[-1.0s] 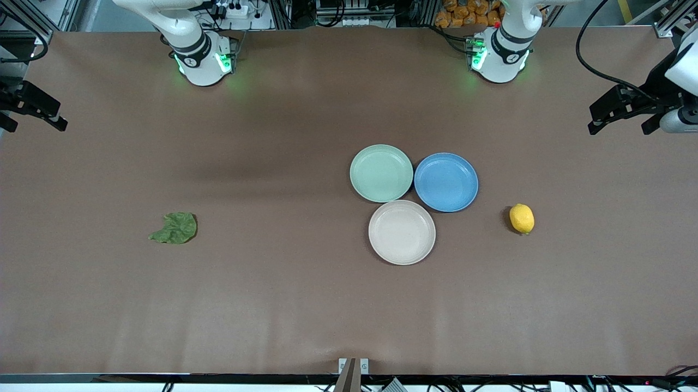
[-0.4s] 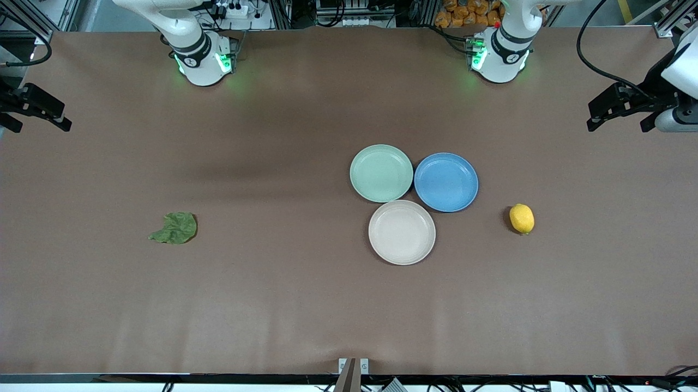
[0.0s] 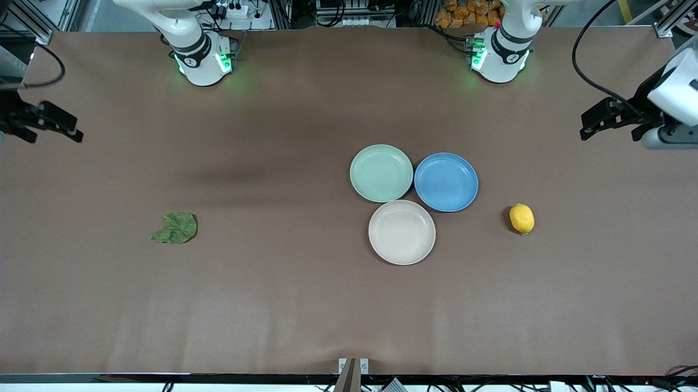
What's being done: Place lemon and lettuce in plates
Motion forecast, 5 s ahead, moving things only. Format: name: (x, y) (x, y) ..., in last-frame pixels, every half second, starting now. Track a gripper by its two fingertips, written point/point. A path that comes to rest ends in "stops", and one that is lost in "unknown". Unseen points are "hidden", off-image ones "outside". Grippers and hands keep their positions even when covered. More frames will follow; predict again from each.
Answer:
green lettuce leaf: (174, 228) (174, 228) (174, 228) (174, 228) (174, 228) (166, 223) (208, 198) (281, 173) (350, 157) (378, 160) (377, 167)
robot's left gripper: (584, 137)/(631, 137) (568, 153)/(612, 154) (544, 174)/(585, 176) (540, 186)/(580, 188) (522, 203)/(557, 204) (513, 207)/(545, 208) (515, 213)/(546, 215) (508, 216)/(537, 218) (510, 218)/(531, 219) (508, 231)/(530, 232) (478, 241)/(500, 239)
robot's right gripper: (37, 139)/(80, 138) (89, 187)/(124, 188) (125, 214)/(156, 214) (146, 226)/(175, 226) (161, 232)/(177, 232) (161, 226)/(162, 226) (199, 203)/(200, 203) (279, 175)/(280, 175) (347, 157)/(348, 158) (376, 161)/(379, 163) (347, 161)/(368, 173)

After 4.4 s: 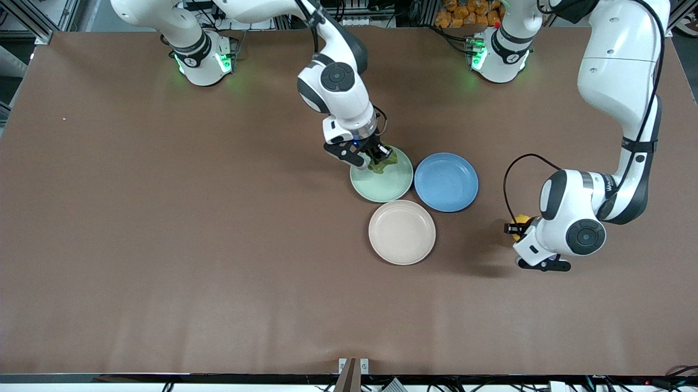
green lettuce leaf: (378, 159) (377, 166) (376, 173) stops
yellow lemon: (523, 228) hidden hidden hidden (423, 234) stops
robot's left gripper: (510, 228)/(532, 230) (484, 239)/(506, 238) (439, 244)/(460, 239) (403, 231)/(424, 226) (409, 240)/(437, 231) (463, 262)/(489, 247) (496, 253)/(519, 234) (501, 216)/(525, 197) (506, 195)/(530, 177) (519, 206)/(545, 190) (539, 202)/(570, 187)
robot's right gripper: (375, 160)/(378, 161) (356, 164)/(374, 174) (289, 152)/(323, 166) (177, 156)/(219, 165) (95, 171)/(137, 181) (66, 177)/(109, 182) (41, 163)/(86, 166) (39, 163)/(84, 165) (34, 161)/(79, 163) (29, 153)/(75, 155) (31, 151)/(77, 153)

